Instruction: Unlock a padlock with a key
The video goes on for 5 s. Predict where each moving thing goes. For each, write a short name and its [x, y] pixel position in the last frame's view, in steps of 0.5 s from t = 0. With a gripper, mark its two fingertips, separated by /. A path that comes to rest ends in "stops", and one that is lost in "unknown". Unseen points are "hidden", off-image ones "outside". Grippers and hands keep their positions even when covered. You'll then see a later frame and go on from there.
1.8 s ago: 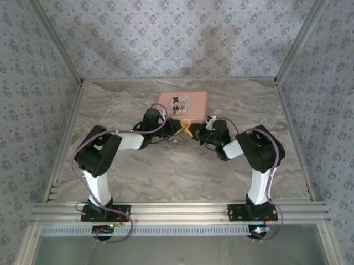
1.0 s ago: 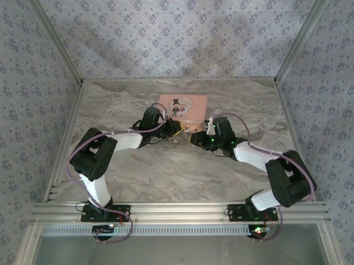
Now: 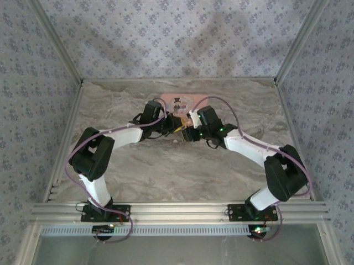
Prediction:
small blue padlock with keys: [182, 128] hidden hidden [182, 129] [181, 132] [180, 135] [181, 137] hidden hidden hidden hidden
robot's left gripper: [184, 125]/[185, 124] [184, 124]/[185, 123] [184, 123]/[184, 123] [183, 127]/[183, 126] [177, 140]/[181, 137] [175, 136]/[180, 134] [175, 136]/[183, 135] [180, 134]/[187, 134] [186, 133]/[190, 134] [188, 131]/[189, 131] [189, 128]/[190, 128]
robot's right gripper: [183, 132]/[191, 129] [182, 129]/[189, 126] [184, 128]/[184, 128] [184, 134]/[189, 131] [187, 139]/[192, 137] [187, 138]/[192, 136] [188, 135]/[193, 134] [187, 135]/[192, 133] [188, 134]/[193, 133] [190, 138]/[195, 136] [194, 137]/[199, 136]

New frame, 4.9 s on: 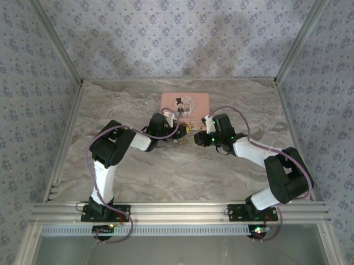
pink tin box: [185, 111] [186, 108] [188, 105] stops
robot's left gripper: [189, 129]/[189, 129] [190, 124]/[191, 124] [191, 122]/[191, 121] [190, 121]/[190, 121] [190, 121]/[190, 120] stops
robot's right gripper: [194, 137]/[199, 136] [191, 133]/[197, 131] [190, 124]/[196, 121] [190, 125]/[196, 121] [188, 127]/[193, 123] [191, 125]/[191, 125] [186, 128]/[191, 125] [186, 128]/[191, 125] [188, 122]/[192, 119] [185, 124]/[189, 120] [184, 124]/[187, 121]

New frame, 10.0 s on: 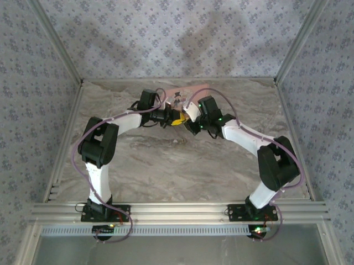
pink tin box: [184, 104] [184, 104] [183, 104] [183, 104] [184, 104] [184, 105] [181, 107] [175, 113] [174, 114] stops
small blue padlock with keys: hidden hidden hidden [183, 120] hidden hidden [179, 124] [178, 134] [175, 137] stops
robot's left gripper: [185, 120]/[185, 119] [185, 120]/[185, 119] [183, 119]/[184, 118] [183, 118]/[183, 117] [183, 118]/[183, 118] [182, 119]/[183, 119] [181, 119]/[182, 118] [177, 133]/[179, 130] [167, 132]/[170, 129] [144, 120]/[149, 116] [147, 117]/[152, 113]
robot's right gripper: [184, 123]/[186, 121] [181, 127]/[186, 122] [180, 126]/[185, 121] [185, 122]/[186, 121] [179, 127]/[184, 122] [182, 122]/[182, 122] [180, 123]/[180, 123] [178, 138]/[178, 138] stops

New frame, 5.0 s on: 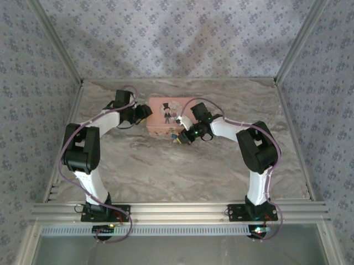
small blue padlock with keys: [174, 137] [170, 135] [168, 135] [166, 132] [165, 130] [165, 131] [165, 133] [167, 133] [168, 134] [169, 137] [165, 139]
robot's left gripper: [147, 117]/[152, 113] [146, 114]/[152, 110] [146, 113]/[152, 110] [146, 111]/[151, 108] [145, 111]/[150, 107] [143, 108]/[148, 105] [147, 110]/[151, 107] [148, 111]/[152, 107] [148, 111]/[152, 107] [151, 113]/[155, 110] [151, 111]/[155, 108]
robot's right gripper: [177, 139]/[177, 139] [172, 138]/[172, 138] [170, 137]/[170, 137] [168, 134]/[168, 134] [167, 133]/[168, 133] [166, 132]/[166, 132] [165, 138]/[168, 136] [169, 137]/[169, 136] [169, 137]/[169, 136] [172, 138]/[172, 137] [167, 139]/[167, 138]

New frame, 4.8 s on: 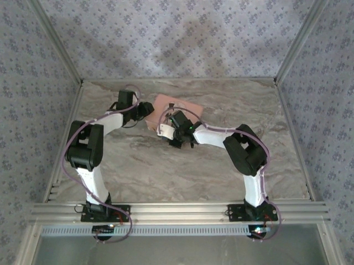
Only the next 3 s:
small blue padlock with keys: [165, 139] [165, 141] [165, 140] [176, 129] [207, 126] hidden [217, 140]
robot's left gripper: [151, 111]/[155, 109] [151, 116]/[155, 112] [143, 122]/[148, 118] [136, 122]/[143, 116] [125, 127]/[139, 120] [123, 132]/[138, 125] [122, 133]/[138, 126]
robot's right gripper: [167, 138]/[167, 138] [167, 142]/[167, 141] [167, 142]/[167, 141] [177, 131]/[178, 131] [210, 124]/[211, 124] [224, 140]/[225, 140] [222, 138]/[231, 142]

